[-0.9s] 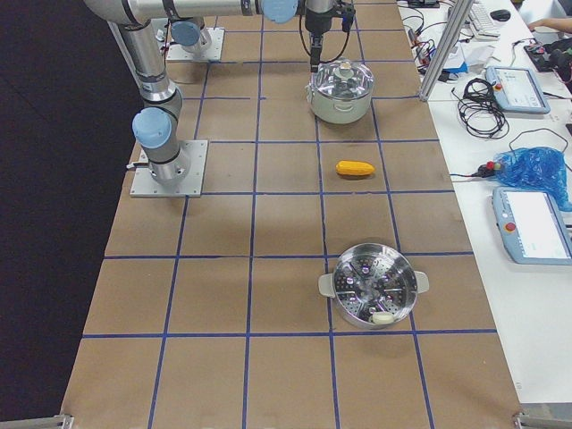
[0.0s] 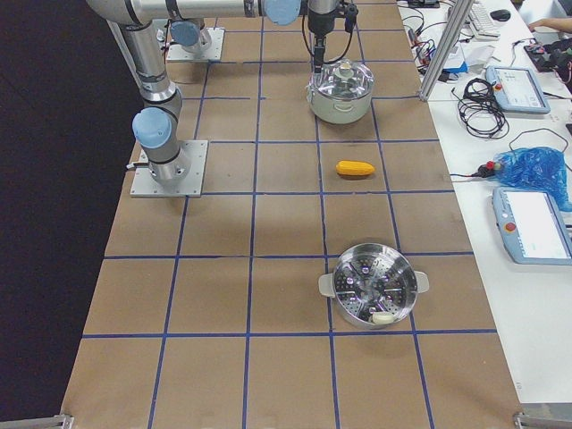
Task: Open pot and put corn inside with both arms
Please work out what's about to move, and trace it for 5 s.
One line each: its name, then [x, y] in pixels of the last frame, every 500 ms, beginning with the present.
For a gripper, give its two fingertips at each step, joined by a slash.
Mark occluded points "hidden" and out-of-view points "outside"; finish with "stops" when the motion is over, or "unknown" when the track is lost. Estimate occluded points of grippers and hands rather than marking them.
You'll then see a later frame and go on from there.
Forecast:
yellow corn cob: [355, 168] [355, 168] [355, 168] [355, 168] [355, 168] [360, 157] [361, 142] [356, 119] [351, 97] [347, 88] [345, 97]
glass pot lid: [342, 78] [342, 78] [342, 78] [342, 78] [342, 78] [344, 72] [345, 64] [343, 49] [340, 34] [339, 31] [339, 42]
left gripper: [319, 49]/[319, 44] [324, 50]/[324, 45] [331, 57]/[331, 51] [338, 65]/[338, 59] [346, 73]/[345, 67] [347, 68]/[346, 62] [347, 59]/[346, 54] [344, 45]/[344, 40] [342, 31]/[341, 25] [341, 27]/[340, 21] [341, 37]/[340, 32]
right gripper: [318, 72]/[318, 64] [321, 73]/[321, 65] [333, 104]/[333, 95] [348, 139]/[348, 130] [363, 174]/[362, 164] [364, 165]/[364, 155] [363, 152]/[363, 141] [359, 128]/[359, 118] [355, 105]/[355, 95] [352, 88]/[352, 78] [351, 77]/[351, 68]

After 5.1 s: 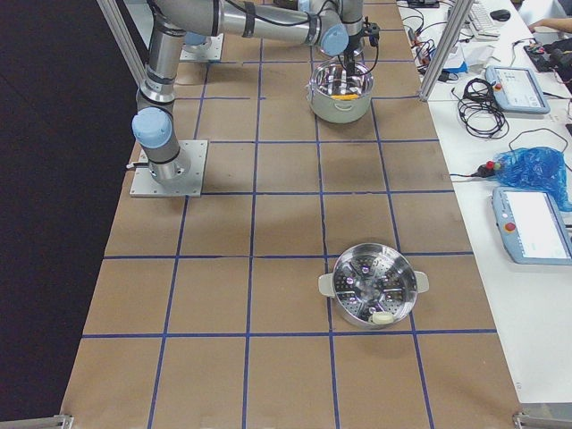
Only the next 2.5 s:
right gripper: [350, 74]/[350, 65] [338, 72]/[338, 63] [330, 73]/[330, 64] stops

